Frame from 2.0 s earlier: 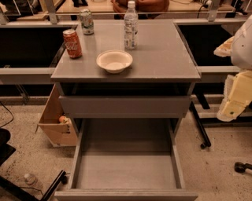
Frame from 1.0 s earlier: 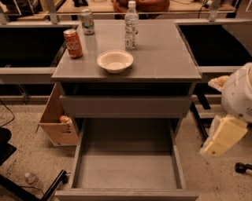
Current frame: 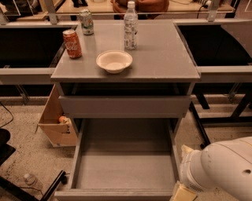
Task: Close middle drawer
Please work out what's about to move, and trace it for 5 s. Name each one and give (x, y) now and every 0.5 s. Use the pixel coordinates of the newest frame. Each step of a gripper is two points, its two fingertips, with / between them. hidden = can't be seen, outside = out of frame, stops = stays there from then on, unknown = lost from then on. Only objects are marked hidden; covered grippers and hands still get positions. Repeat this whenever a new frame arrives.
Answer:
robot gripper: (183, 146)/(171, 199) (182, 153)/(170, 199) (180, 172)/(170, 199) (181, 190)/(172, 199) (180, 194)/(170, 199) (175, 196)/(166, 199) (173, 198)/(165, 199) outside outside outside (154, 195)/(150, 199)

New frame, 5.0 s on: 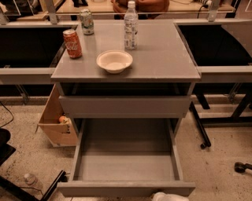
grey drawer: (126, 153) (126, 145) (126, 138) (126, 133) (126, 133) (126, 130) (126, 127) (126, 124) (126, 121) stops
robot gripper: (154, 195)/(150, 199) (152, 183)/(150, 199) (150, 168)/(149, 193) (148, 159)/(148, 184) (148, 159)/(148, 184) (148, 154)/(148, 178) (147, 149)/(147, 171) (147, 142)/(147, 164) (148, 138)/(148, 159) (148, 136)/(148, 158) (148, 136)/(148, 157)

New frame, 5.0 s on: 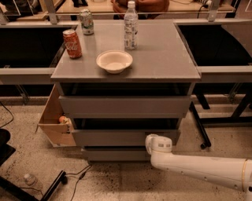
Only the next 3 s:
robot gripper: (148, 136)/(148, 157) (148, 134)/(149, 156) (148, 133)/(149, 156) (150, 136)/(150, 159) (155, 142)/(155, 165) (168, 125)/(165, 153) (191, 99)/(184, 132)

